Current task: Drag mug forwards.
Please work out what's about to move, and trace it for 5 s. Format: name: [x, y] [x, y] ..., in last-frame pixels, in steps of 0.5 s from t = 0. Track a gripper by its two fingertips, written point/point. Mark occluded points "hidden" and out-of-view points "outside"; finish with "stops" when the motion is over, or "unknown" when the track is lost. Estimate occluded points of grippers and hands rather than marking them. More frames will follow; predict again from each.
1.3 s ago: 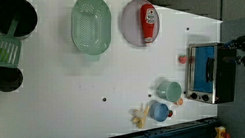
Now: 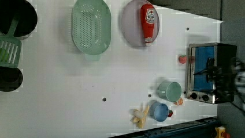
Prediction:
green mug: [170, 91] [170, 91] [169, 92] [169, 91] [169, 85] [170, 76] [170, 67] [171, 57] [172, 47] [171, 41] [171, 37]
black two-finger gripper: [193, 74]/[198, 92] [181, 74]/[184, 91] [171, 78]/[173, 89] [167, 80]/[169, 85] [166, 74]/[169, 78] [167, 65]/[170, 68] [168, 56]/[170, 59] [170, 44]/[171, 48] [168, 35]/[171, 39] [167, 29]/[170, 33] [167, 25]/[168, 33]

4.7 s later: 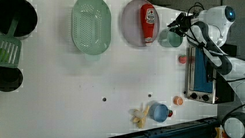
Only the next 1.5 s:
black two-finger gripper: [167, 26]/[169, 30] [170, 25]/[172, 36] [196, 27]/[201, 45] [227, 31]/[233, 52]

